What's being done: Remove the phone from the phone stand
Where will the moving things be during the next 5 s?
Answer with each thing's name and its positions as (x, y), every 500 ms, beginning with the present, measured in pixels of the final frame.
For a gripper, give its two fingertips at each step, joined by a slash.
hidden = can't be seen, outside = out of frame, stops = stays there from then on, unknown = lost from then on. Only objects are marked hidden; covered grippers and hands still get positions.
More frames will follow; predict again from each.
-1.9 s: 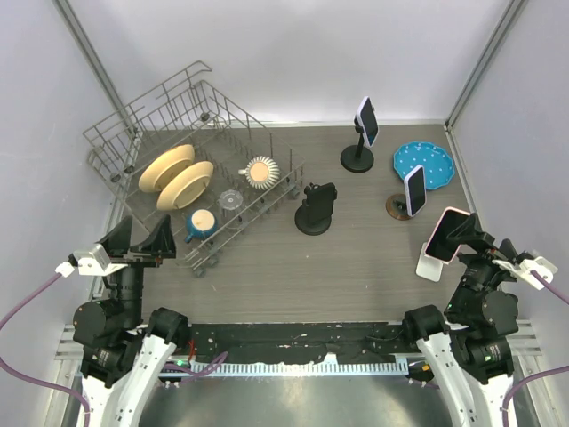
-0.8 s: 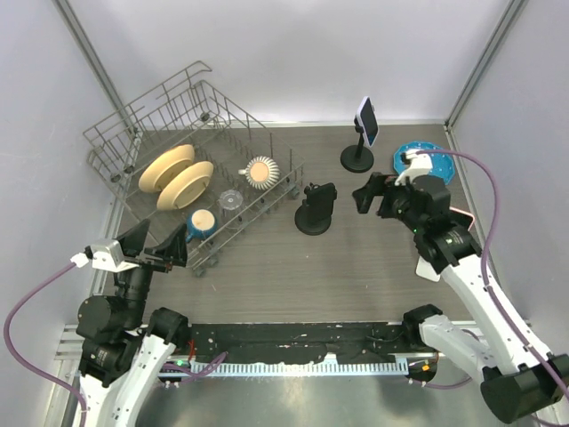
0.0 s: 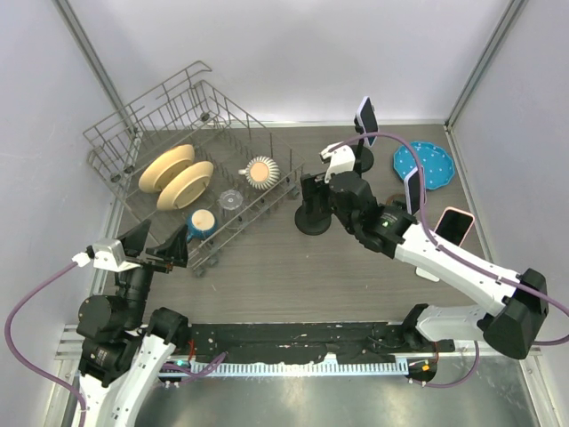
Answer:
black phone: (323, 203) (323, 203) (323, 203) (308, 217) (294, 237) (290, 249) (294, 252) (291, 251) (291, 251) (296, 250) (299, 251)
black round-base phone stand: (314, 210) (314, 210) (314, 210) (296, 226) (280, 245) (274, 257) (277, 260) (279, 261) (279, 261) (283, 265) (286, 268)
robot's left gripper: (150, 219)/(184, 223) (149, 219)/(184, 223) (150, 219)/(185, 223) (173, 213)/(206, 223) (224, 216)/(247, 225) (242, 229)/(260, 234) (242, 232)/(261, 237) (255, 248)/(271, 258) (276, 264)/(294, 279) (291, 260)/(310, 276) (293, 255)/(312, 272)
robot's right gripper: (306, 190)/(338, 181) (304, 193)/(335, 183) (306, 197)/(332, 187) (298, 210)/(322, 195) (275, 240)/(291, 216) (277, 255)/(286, 227) (280, 259)/(290, 228) (303, 222)/(330, 201) (332, 211)/(364, 200) (332, 214)/(364, 203) (328, 222)/(358, 210)

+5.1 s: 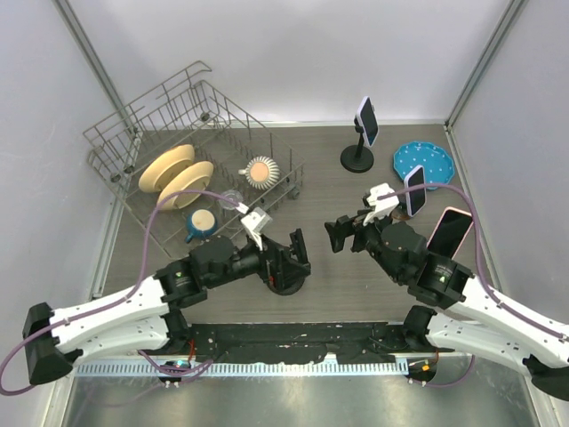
black phone: (300, 251) (301, 252) (300, 251) (300, 250) (296, 243) (293, 238) stops
robot's left gripper: (290, 251)/(309, 269) (253, 236)/(280, 251) (264, 245)/(288, 264) (278, 244)/(296, 265) (286, 246)/(294, 255) (283, 242)/(290, 249) stops
robot's right gripper: (327, 223)/(357, 211) (298, 231)/(327, 218) (287, 248)/(313, 235) (300, 242)/(304, 240) (296, 237)/(300, 235) (289, 241)/(305, 232) (289, 234)/(305, 225) (285, 227)/(297, 220) (284, 224)/(291, 220) (284, 228)/(291, 223) (288, 230)/(292, 227)

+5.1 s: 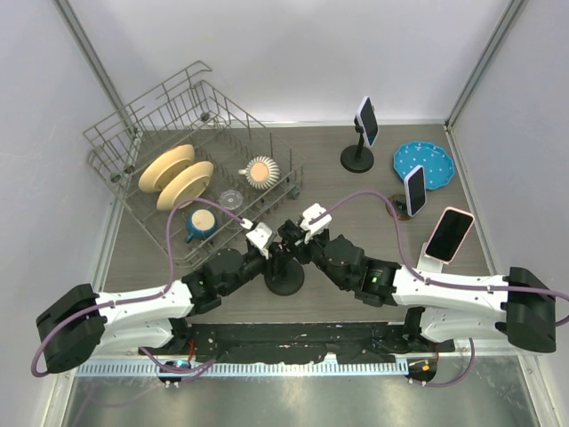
black phone: (294, 239) (298, 243) (297, 244) (295, 246) (295, 245) (307, 242) (338, 234) (343, 232) stops
black round-base phone stand: (284, 264) (286, 269) (284, 272) (282, 273) (279, 272) (277, 269) (277, 262) (274, 260) (269, 259) stops
robot's left gripper: (285, 244)/(292, 250) (287, 248)/(295, 254) (285, 249)/(291, 254) (283, 250)/(289, 256) (280, 249)/(287, 254) (282, 246)/(289, 251) (274, 240)/(282, 244) (271, 239)/(279, 244) (266, 243)/(274, 249) (262, 245)/(270, 250) (262, 245)/(270, 251)
robot's right gripper: (288, 231)/(292, 228) (295, 238)/(299, 236) (296, 241)/(300, 239) (296, 244)/(300, 242) (300, 244)/(304, 243) (304, 239)/(308, 239) (342, 221)/(346, 221) (340, 221)/(344, 221) (338, 226)/(342, 225) stops

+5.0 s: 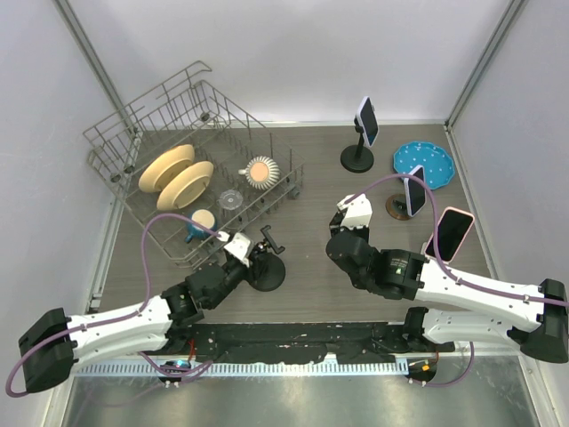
black phone: (346, 229) (353, 224) (371, 219) (375, 220) (376, 220) (375, 220) (363, 221) (342, 229) (326, 232) (321, 233) (315, 245)
black round-base phone stand: (268, 259) (285, 245) (318, 191) (327, 166) (330, 157) stops
robot's left gripper: (262, 245)/(270, 251) (288, 226)/(296, 231) (323, 168)/(331, 172) (333, 145)/(340, 149) (329, 141)/(341, 148) (315, 134)/(342, 148) (315, 179)/(341, 206) (317, 226)/(340, 256) (316, 230)/(339, 251) (320, 238)/(323, 239) (315, 240)/(317, 242)
robot's right gripper: (338, 227)/(342, 227) (352, 223)/(356, 223) (374, 218)/(379, 218) (376, 219)/(381, 219) (376, 219)/(381, 218) (378, 218)/(383, 218) (364, 219)/(368, 219) (344, 226)/(349, 226) (330, 228)/(334, 229) (326, 229)/(330, 230) (323, 217)/(347, 222)

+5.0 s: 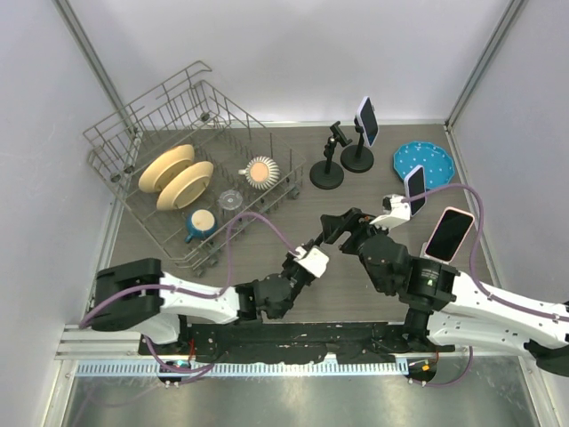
black phone: (315, 246) (303, 260) (300, 265) (296, 268) (292, 271) (291, 271) (290, 272) (288, 272) (285, 255) (285, 244) (285, 244)
robot's left gripper: (315, 240)/(317, 242) (298, 256)/(300, 257) (297, 268)/(299, 269) (288, 270)/(304, 272) (275, 268)/(301, 271) (248, 216)/(278, 226) (175, 210)/(211, 219) (169, 216)/(207, 222) stops
robot's right gripper: (324, 216)/(348, 221) (331, 221)/(356, 224) (317, 232)/(344, 231) (310, 250)/(336, 248) (305, 257)/(330, 255) (297, 267)/(322, 261) (289, 297)/(310, 284) (288, 298)/(306, 284) (284, 275)/(301, 264) (288, 268)/(309, 254) (338, 204)/(372, 203)

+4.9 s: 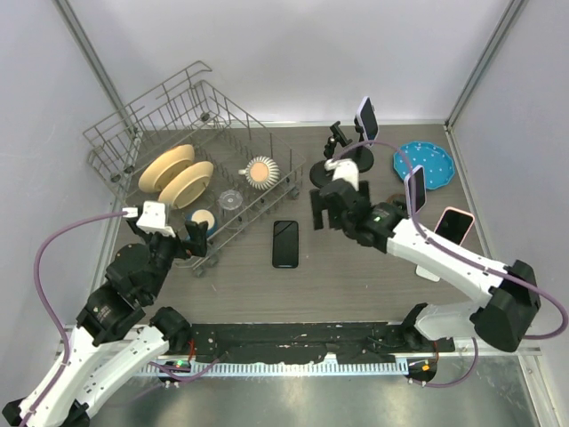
lavender-cased phone: (367, 121) (367, 121) (367, 121) hidden hidden hidden (341, 219) (348, 225) stops
black round-base phone stand: (357, 145) (357, 145) (357, 145) (357, 145) (360, 149) (343, 191) (325, 233) (330, 250) (335, 253) stops
robot's left gripper: (169, 216)/(206, 221) (170, 218)/(207, 223) (172, 218)/(208, 223) (175, 218)/(211, 223) (176, 218)/(212, 224) (178, 218)/(214, 225) (208, 222)/(238, 235) (251, 228)/(275, 244) (299, 236)/(320, 261) (327, 224)/(344, 244) (342, 236)/(343, 237)
robot's right gripper: (321, 214)/(354, 208) (392, 172)/(423, 185) (362, 124)/(392, 131) (355, 106)/(378, 111) (376, 116)/(380, 117) (370, 155)/(374, 155) (334, 212)/(339, 210) (347, 223)/(351, 220) stops

